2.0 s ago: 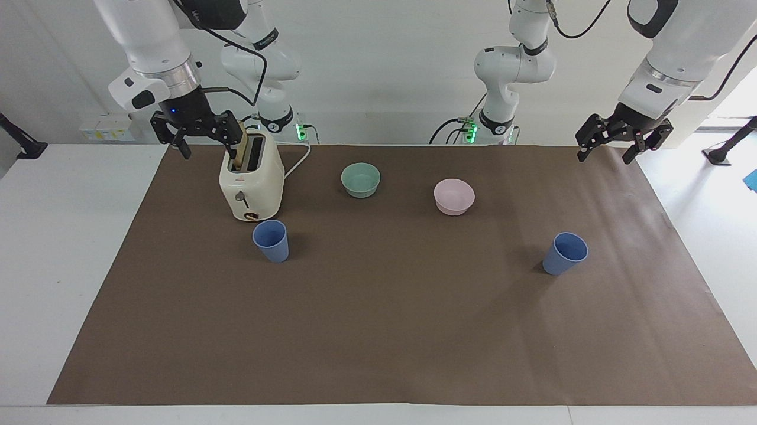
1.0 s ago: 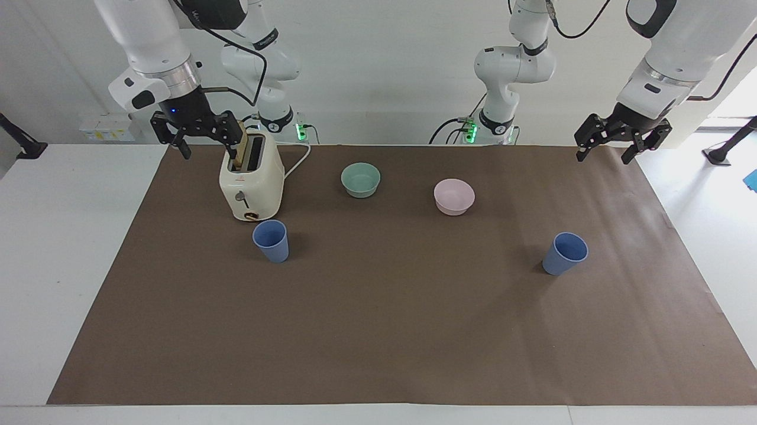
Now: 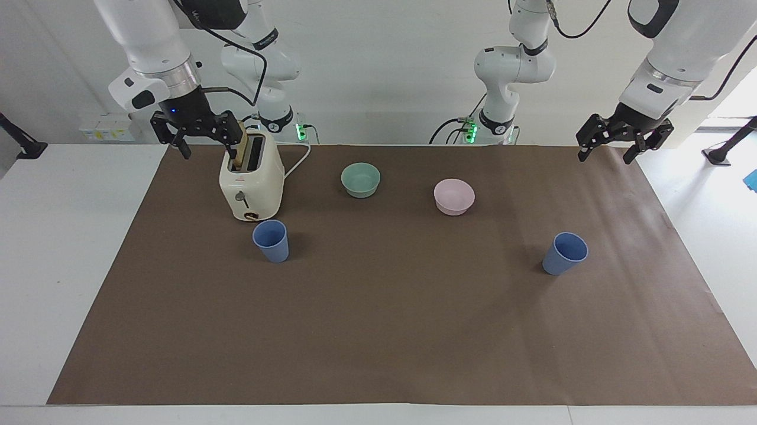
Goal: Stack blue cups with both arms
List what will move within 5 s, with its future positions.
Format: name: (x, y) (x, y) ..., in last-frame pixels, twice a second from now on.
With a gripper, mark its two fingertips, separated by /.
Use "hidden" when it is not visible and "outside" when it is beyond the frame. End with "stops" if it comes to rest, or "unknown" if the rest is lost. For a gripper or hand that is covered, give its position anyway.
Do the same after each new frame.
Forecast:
robot's left gripper: (584, 158)/(626, 160) (584, 158)/(626, 160) (584, 158)/(626, 160) (581, 158)/(623, 160) (587, 158)/(629, 159) (587, 158)/(629, 159) (591, 165)/(633, 167) (579, 189)/(618, 191) (566, 217)/(602, 218) (575, 240)/(610, 239) (574, 251)/(607, 250)

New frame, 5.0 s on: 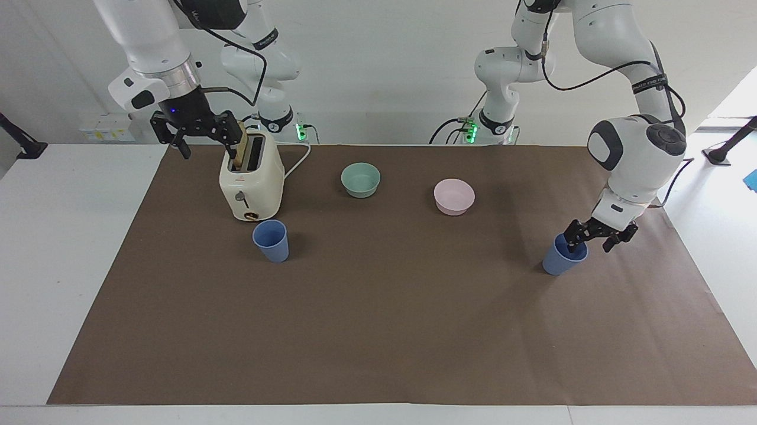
blue plastic cup: (565, 253) (565, 253) (553, 256) (519, 256) (470, 250) (435, 246) (418, 244) stops
robot's left gripper: (574, 251)/(607, 250) (580, 254)/(590, 254) (579, 255)/(581, 255) (536, 256)/(538, 256) (485, 250)/(487, 250) (445, 241)/(447, 241) (429, 243)/(436, 243) (433, 236)/(465, 235) (511, 209)/(547, 209) (552, 194)/(591, 195) (577, 180)/(618, 181)
robot's right gripper: (190, 156)/(232, 156) (190, 156)/(232, 157) (190, 156)/(232, 157) (190, 156)/(232, 157) (190, 156)/(232, 157) (192, 158)/(233, 158) (193, 170)/(234, 170) (206, 192)/(245, 192) (225, 229)/(260, 229) (239, 236)/(273, 234) (247, 237)/(268, 236)

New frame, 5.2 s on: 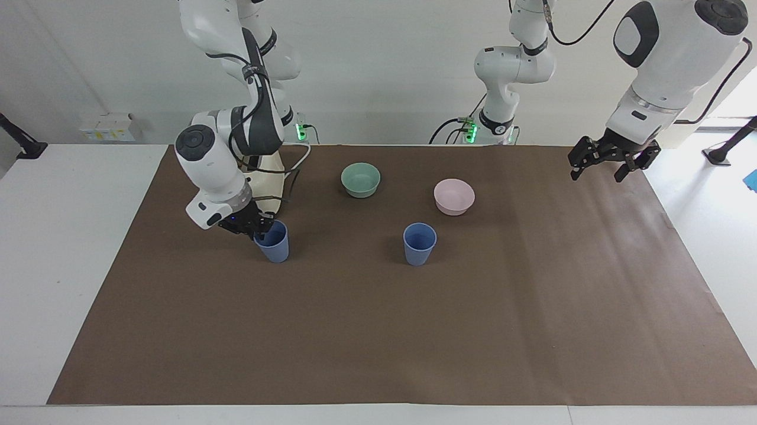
blue plastic cup: (271, 240) (278, 240) (314, 221) (362, 209) (404, 209) (420, 213) (423, 220) (423, 228) (422, 236) stops
robot's right gripper: (254, 238)/(263, 237) (262, 237)/(264, 237) (296, 214)/(298, 214) (346, 198)/(348, 198) (385, 203)/(387, 203) (408, 204)/(410, 204) (407, 212)/(409, 212) (406, 219)/(408, 219) (406, 228)/(408, 228) (398, 230)/(414, 232) (349, 219)/(386, 224)

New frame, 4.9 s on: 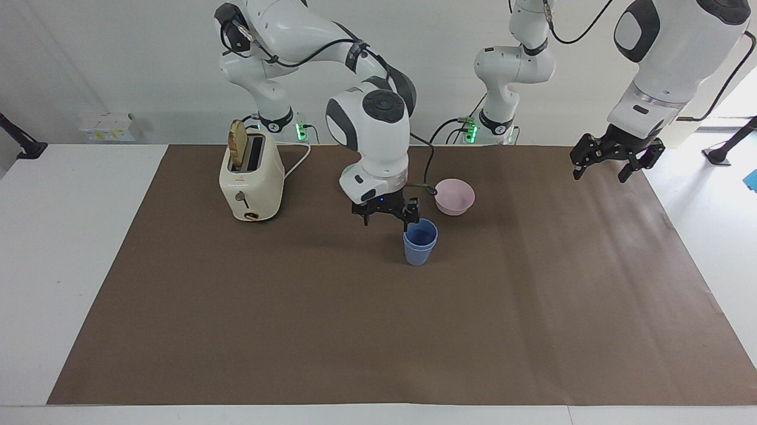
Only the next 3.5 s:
robot's right gripper: (369, 224)/(404, 229) (307, 207)/(347, 210) (251, 174)/(295, 175) (215, 160)/(259, 162) (204, 163)/(247, 165) (188, 164)/(230, 168) stops

